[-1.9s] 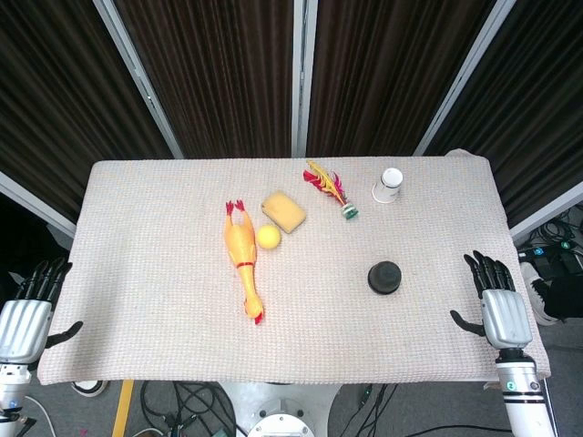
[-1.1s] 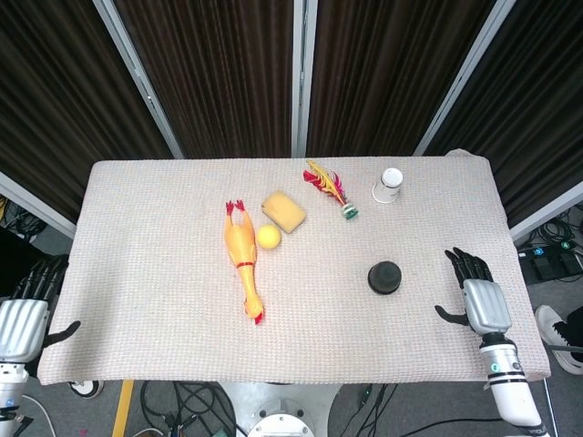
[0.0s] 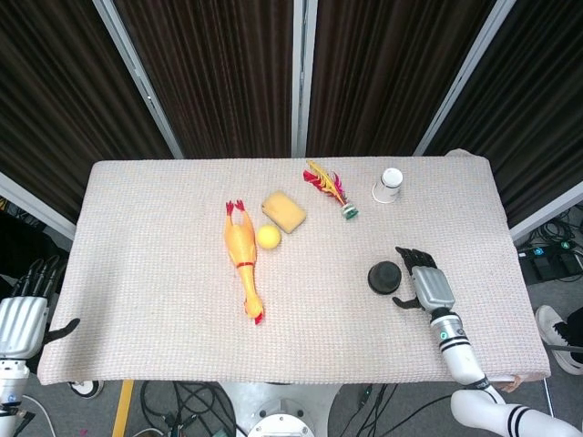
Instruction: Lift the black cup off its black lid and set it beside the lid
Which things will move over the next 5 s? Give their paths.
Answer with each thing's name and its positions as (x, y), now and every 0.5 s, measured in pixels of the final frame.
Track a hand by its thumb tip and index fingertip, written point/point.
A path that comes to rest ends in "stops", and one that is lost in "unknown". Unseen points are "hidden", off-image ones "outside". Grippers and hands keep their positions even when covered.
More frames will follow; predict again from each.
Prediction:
black cup: (385, 277) (385, 277) (385, 277) (385, 277) (384, 276) (385, 274) (389, 270) (388, 251) (397, 240) (398, 234) (392, 240)
round black lid: (383, 279) (383, 279) (383, 279) (383, 279) (382, 277) (384, 275) (388, 272) (387, 253) (395, 242) (395, 236) (390, 242)
left robot hand: (78, 320)/(62, 264) (73, 323)/(59, 264) (73, 324)/(60, 265) (73, 324)/(60, 266) (73, 324)/(61, 266) (76, 324)/(63, 266) (77, 325)/(65, 266) (79, 324)/(68, 265) (80, 323)/(69, 265) (84, 322)/(73, 263) (85, 323)/(75, 264)
right robot hand: (394, 299)/(396, 248) (385, 299)/(387, 249) (383, 297)/(386, 248) (382, 297)/(384, 248) (381, 295)/(383, 245) (383, 291)/(384, 248) (386, 287)/(386, 251) (383, 270)/(385, 232) (390, 260)/(394, 220) (390, 255)/(395, 214) (386, 260)/(390, 220)

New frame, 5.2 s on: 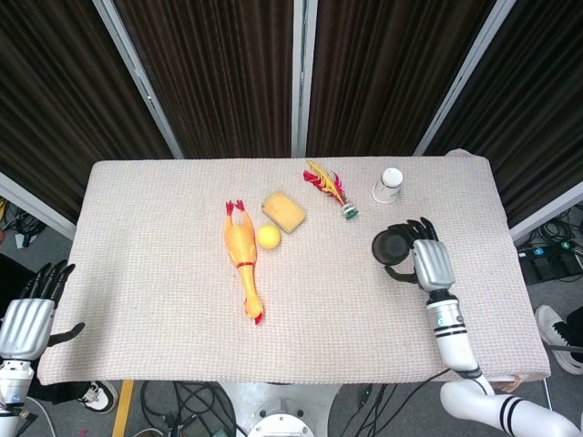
black cup: (391, 247) (397, 224) (402, 232) (399, 235) (409, 228) (398, 239) (401, 235) (405, 229) (398, 236) (380, 245) (376, 249)
round black lid: (389, 249) (394, 226) (399, 234) (397, 236) (407, 230) (396, 241) (400, 237) (403, 231) (397, 238) (379, 247) (375, 251)
right robot hand: (386, 266)/(389, 228) (387, 246)/(395, 200) (389, 253)/(402, 208) (391, 254)/(399, 214) (399, 248)/(410, 206) (392, 258)/(398, 219) (395, 254)/(401, 216) (398, 248)/(406, 210) (392, 254)/(399, 217) (375, 263)/(380, 226) (371, 267)/(375, 230)

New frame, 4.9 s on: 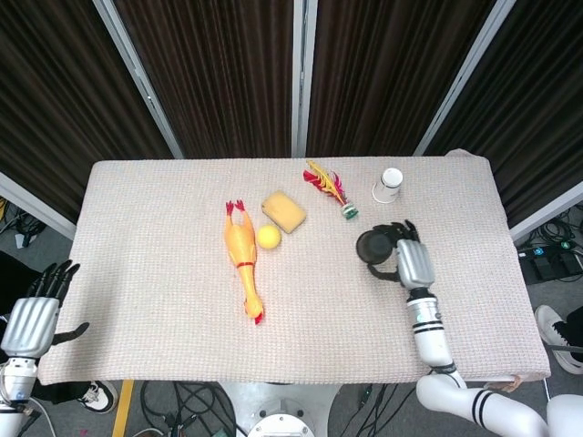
black cup: (374, 247) (380, 255) (379, 263) (377, 271) (378, 273) (377, 268) (381, 260) (416, 260) (423, 266) (419, 272) (419, 273)
round black lid: (373, 249) (378, 257) (378, 264) (376, 272) stops
right robot hand: (369, 265)/(373, 228) (375, 273)/(378, 237) (376, 280)/(377, 245) (374, 290)/(376, 242) (378, 289)/(381, 236) (377, 286)/(377, 245) (378, 277)/(382, 242) (412, 275)/(419, 241) (421, 282)/(427, 244) (421, 285)/(429, 233) (432, 275)/(449, 212)

